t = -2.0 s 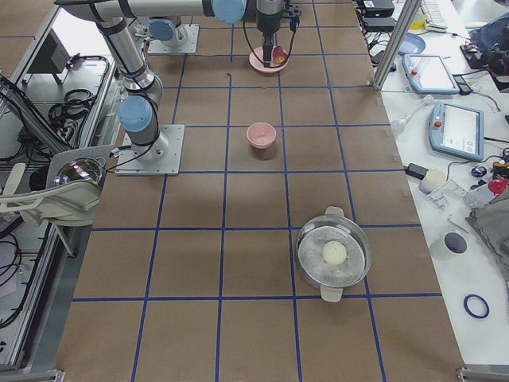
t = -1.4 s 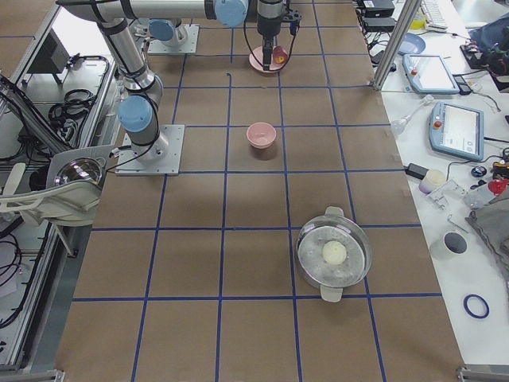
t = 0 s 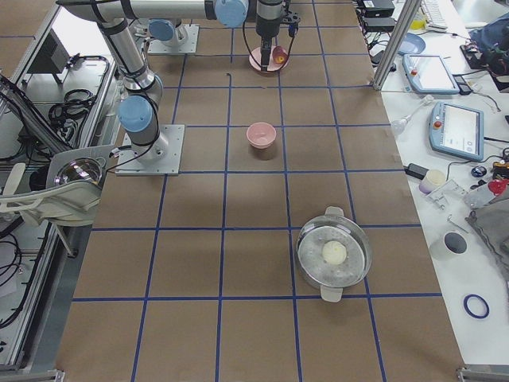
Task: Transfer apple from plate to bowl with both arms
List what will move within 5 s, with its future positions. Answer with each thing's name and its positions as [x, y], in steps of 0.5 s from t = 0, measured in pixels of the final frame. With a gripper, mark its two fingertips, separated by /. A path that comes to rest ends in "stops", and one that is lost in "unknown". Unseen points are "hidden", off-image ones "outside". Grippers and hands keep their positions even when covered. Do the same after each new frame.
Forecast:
small pink bowl: [261, 135] [261, 135] [261, 135] [261, 135] [261, 135] [261, 135] [261, 135] [261, 135] [262, 127] [263, 116] [263, 104]
robot's left gripper: outside outside outside outside outside/[284, 3] [283, 21]/[285, 32] [287, 39]/[288, 50] [285, 45]/[287, 55] [281, 53]/[283, 62] [282, 52]/[284, 60] [284, 44]/[286, 52]
robot's right gripper: [265, 55]/[264, 71] [266, 54]/[265, 70] [269, 54]/[268, 71] [281, 66]/[282, 83] [280, 110]/[280, 128] [264, 128]/[266, 147] [263, 137]/[265, 155] [261, 145]/[261, 154] [259, 144]/[259, 145] [261, 122]/[260, 123] [261, 111]/[261, 112]

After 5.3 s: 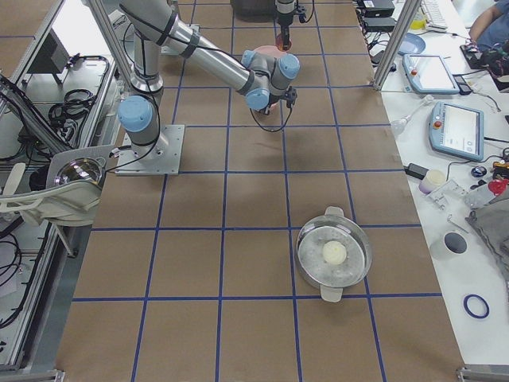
red apple: [282, 41] hidden hidden [264, 73] [264, 81] [264, 89] [263, 96] stops
robot's left gripper: [284, 41]/[286, 50] [284, 40]/[285, 48] [278, 51]/[280, 59] [267, 68]/[270, 77] [262, 85]/[264, 94] [264, 93]/[267, 101] [267, 92]/[269, 100] [266, 92]/[268, 101] [267, 91]/[269, 101] [269, 86]/[271, 97] [278, 57]/[279, 69]
robot's right gripper: [261, 112]/[261, 112] [266, 102]/[263, 114] [279, 90]/[275, 106] [287, 86]/[285, 103] [291, 92]/[287, 110] [292, 93]/[287, 111] [293, 93]/[289, 110] [295, 92]/[291, 110] stops

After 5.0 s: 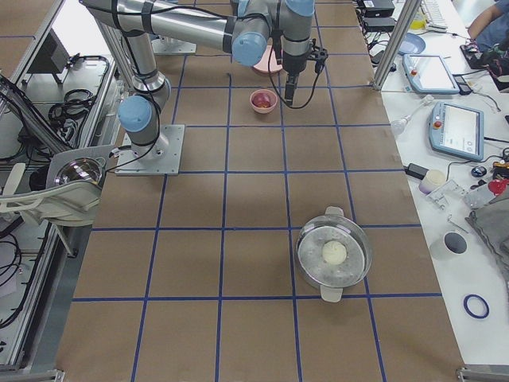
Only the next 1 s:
robot's left gripper: [279, 54]/[280, 66] [280, 8]/[281, 19] outside
robot's right gripper: [294, 89]/[289, 105] [280, 65]/[277, 80] [269, 53]/[267, 69]

